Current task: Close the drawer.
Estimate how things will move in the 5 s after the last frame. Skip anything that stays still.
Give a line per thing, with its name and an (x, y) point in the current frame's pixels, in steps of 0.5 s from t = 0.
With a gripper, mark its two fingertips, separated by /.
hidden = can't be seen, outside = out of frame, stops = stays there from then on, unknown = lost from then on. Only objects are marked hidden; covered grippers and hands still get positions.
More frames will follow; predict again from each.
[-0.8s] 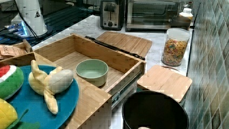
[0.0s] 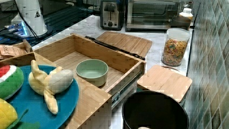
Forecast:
wooden drawer with black handle: (91, 66) (91, 66) (91, 66) (91, 66) (91, 66) (91, 66) (91, 66) (90, 66) (88, 68) (83, 71) (69, 82)
light green bowl: (92, 72) (92, 72) (92, 72) (92, 72) (92, 72) (92, 72) (92, 72) (91, 73) (89, 74) (87, 76) hidden
black robot gripper: outside outside outside (129, 36)/(132, 37) (127, 41)/(129, 41) (124, 45)/(127, 46) (121, 48)/(124, 49) (118, 50)/(120, 51) (115, 51)/(117, 52) (110, 54)/(112, 55) (96, 63)/(99, 64)

